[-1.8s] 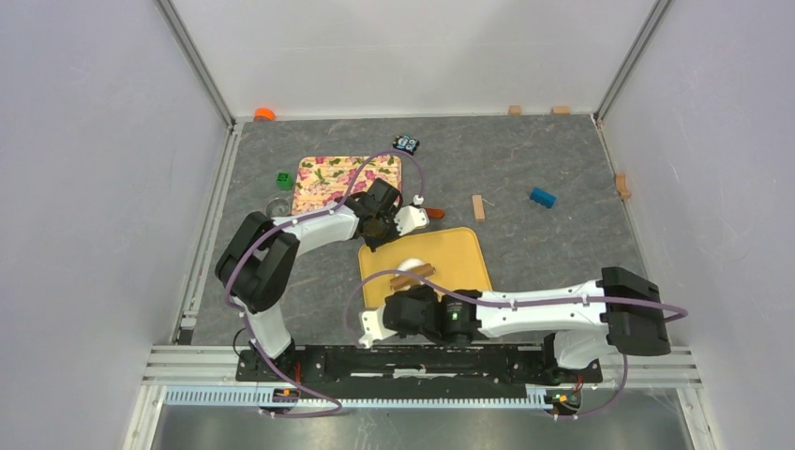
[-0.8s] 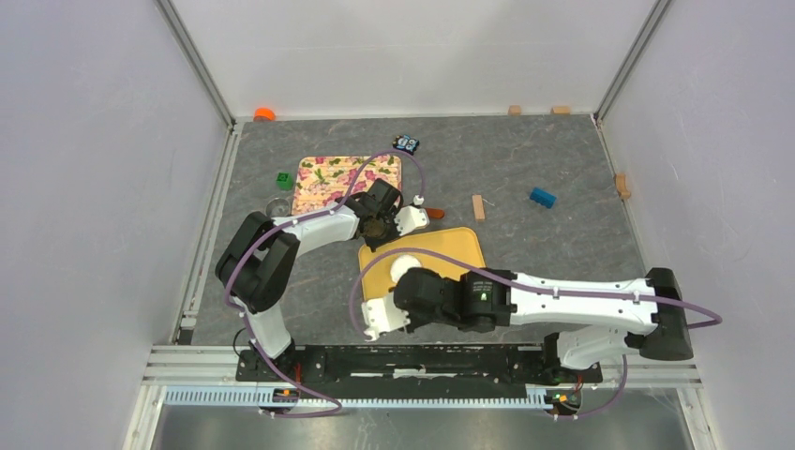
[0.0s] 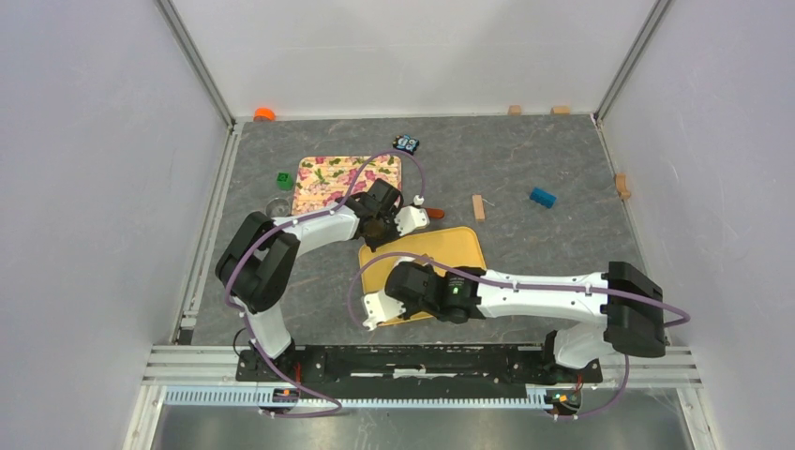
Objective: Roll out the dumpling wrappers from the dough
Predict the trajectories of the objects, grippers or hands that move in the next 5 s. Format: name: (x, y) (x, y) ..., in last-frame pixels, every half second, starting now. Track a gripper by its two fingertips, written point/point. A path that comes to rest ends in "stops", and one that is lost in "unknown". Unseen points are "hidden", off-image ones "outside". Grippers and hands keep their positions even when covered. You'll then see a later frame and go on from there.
robot's right gripper: (419, 285)/(416, 274) (417, 288)/(414, 277) (416, 289)/(413, 277) (415, 288)/(411, 277) (421, 295)/(417, 283) (423, 299)/(419, 288) (422, 298)/(418, 287) (416, 294)/(412, 282) (416, 293)/(413, 282) (422, 299)/(419, 287) (425, 301)/(422, 290)

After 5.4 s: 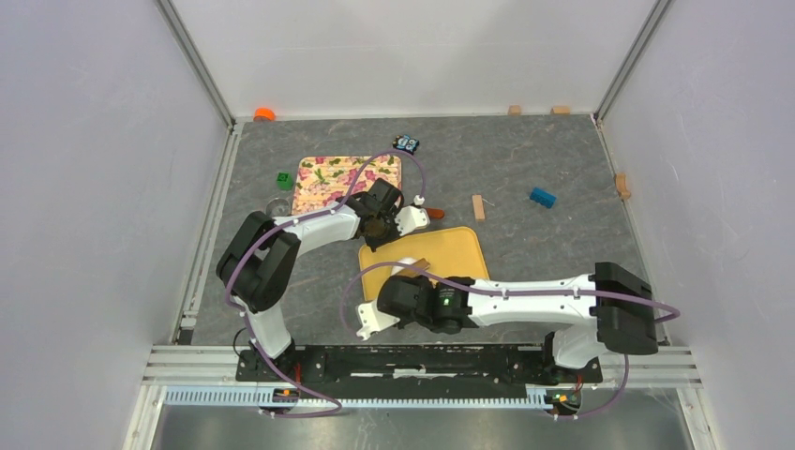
wooden dough roller: (411, 271) (411, 272) (416, 282) (418, 284) (413, 276) (412, 279) (412, 281) (390, 256) (406, 257) stops
robot's right gripper: (416, 293)/(413, 282) (417, 293)/(413, 282) (425, 302)/(422, 290) (421, 300)/(418, 288) (418, 296)/(415, 285) (426, 305)/(422, 294) (431, 304)/(427, 292) (408, 268)/(406, 255) (418, 275)/(414, 263) (419, 280)/(416, 269) (421, 284)/(418, 273)

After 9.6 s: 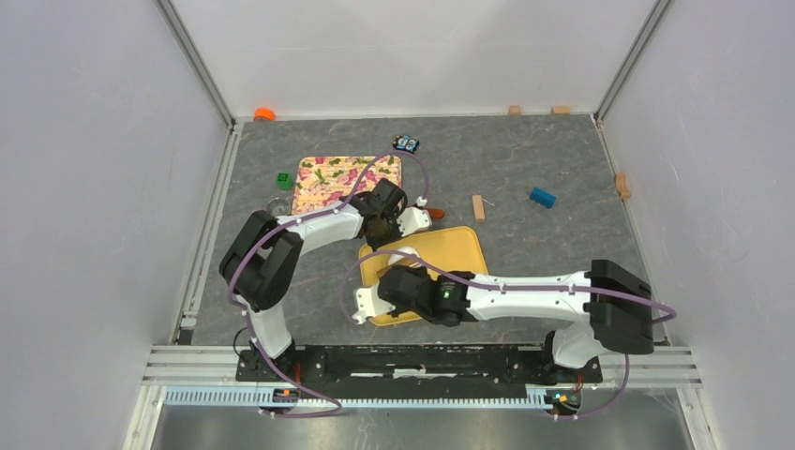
robot's right gripper: (411, 282)/(409, 271) (415, 285)/(413, 274) (423, 285)/(422, 273) (423, 282)/(422, 271) (423, 281)/(421, 270) (421, 281)/(418, 270) (422, 283)/(420, 273) stops

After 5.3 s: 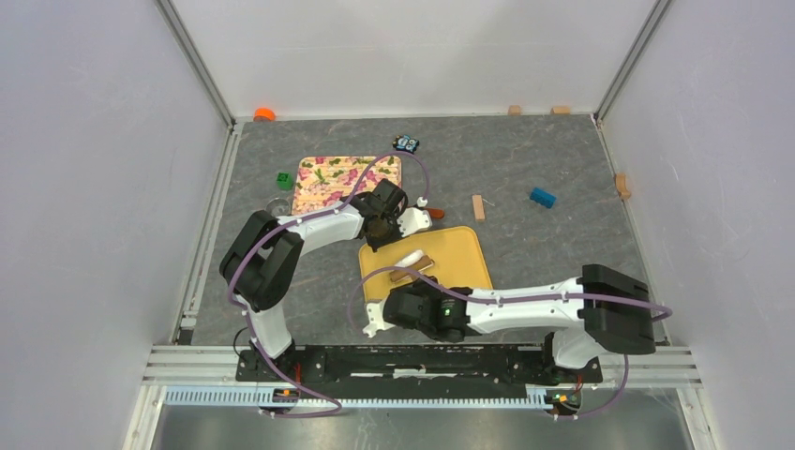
wooden dough roller: (414, 270) (416, 274) (415, 275) hidden hidden (424, 244) (438, 238) (429, 233) (423, 244) (425, 241) (412, 245)
white dough: (410, 260) (412, 264) (409, 259) (402, 255) (399, 253) (396, 249) (397, 247) (397, 247) (397, 250) (399, 252) hidden
robot's right gripper: (428, 291)/(425, 280) (431, 296)/(429, 284) (432, 297)/(429, 285) (445, 298)/(443, 286) (462, 270)/(462, 258) (429, 264)/(429, 253) (449, 253)/(452, 242) (436, 246)/(439, 235) (429, 259)/(432, 249) (454, 266)/(457, 255) (414, 252)/(415, 241)

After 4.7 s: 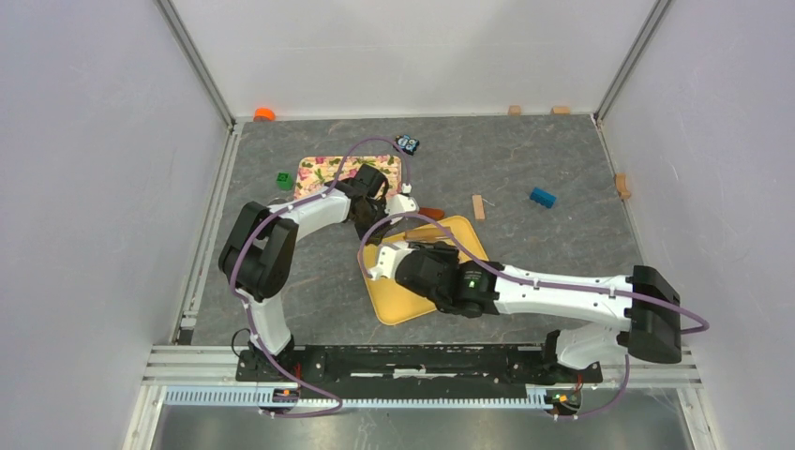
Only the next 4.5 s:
wooden dough roller: (426, 237) (400, 251) (406, 267) (408, 271) (407, 270) (405, 269) (408, 276) (409, 277) hidden hidden
robot's right gripper: (438, 253)/(441, 242) (411, 263)/(411, 251) (419, 283)/(417, 272) (415, 285)/(414, 274) (416, 286)/(415, 275) (420, 291)/(418, 281) (425, 300)/(423, 289) (426, 297)/(425, 286) (427, 280)/(426, 267) (421, 244)/(422, 233)

